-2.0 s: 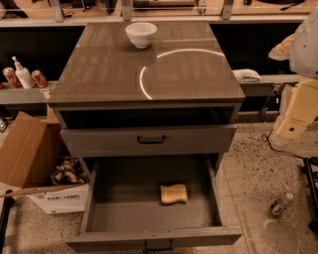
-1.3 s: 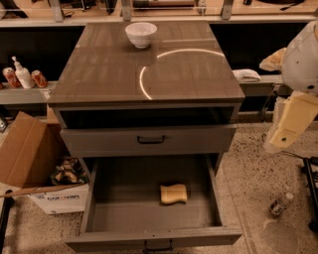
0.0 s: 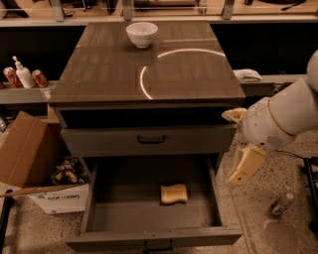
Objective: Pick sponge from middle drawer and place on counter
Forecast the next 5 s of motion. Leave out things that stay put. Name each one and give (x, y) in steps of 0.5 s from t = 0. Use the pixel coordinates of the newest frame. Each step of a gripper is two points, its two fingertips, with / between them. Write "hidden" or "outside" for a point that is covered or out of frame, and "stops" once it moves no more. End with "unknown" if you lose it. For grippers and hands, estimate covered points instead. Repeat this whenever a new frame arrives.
robot gripper: (222, 116)/(229, 185) (219, 142)/(225, 207) (215, 169)/(221, 228) (213, 169)/(219, 227) (206, 172)/(212, 227) (200, 172)/(204, 224) (196, 168)/(196, 216) (192, 166)/(189, 210) (187, 168)/(183, 210) (182, 170)/(177, 210) (177, 176)/(173, 210)

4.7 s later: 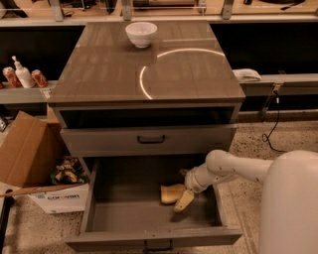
yellow sponge: (174, 194) (173, 196) (171, 198) (172, 199) (170, 196) (182, 196) (190, 200) (190, 192) (192, 167) (195, 146) (191, 130)
robot gripper: (180, 171)/(175, 210) (176, 179)/(171, 210) (172, 187)/(167, 209) (172, 187)/(169, 210) (169, 183)/(169, 208) (179, 182)/(183, 209) (186, 186)/(191, 213) (186, 178)/(192, 206) (187, 152)/(195, 182) (189, 131)/(197, 163) (186, 114)/(194, 146)

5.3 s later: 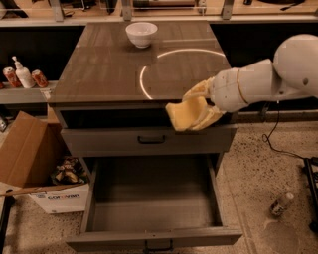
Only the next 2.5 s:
yellow sponge: (188, 114) (178, 77) (171, 52) (165, 43) (156, 58) (151, 68)
robot gripper: (183, 98)/(191, 129) (175, 61)/(180, 92) (169, 36)/(171, 67) (167, 20)/(164, 55) (168, 11)/(162, 61) (169, 4)/(161, 65)

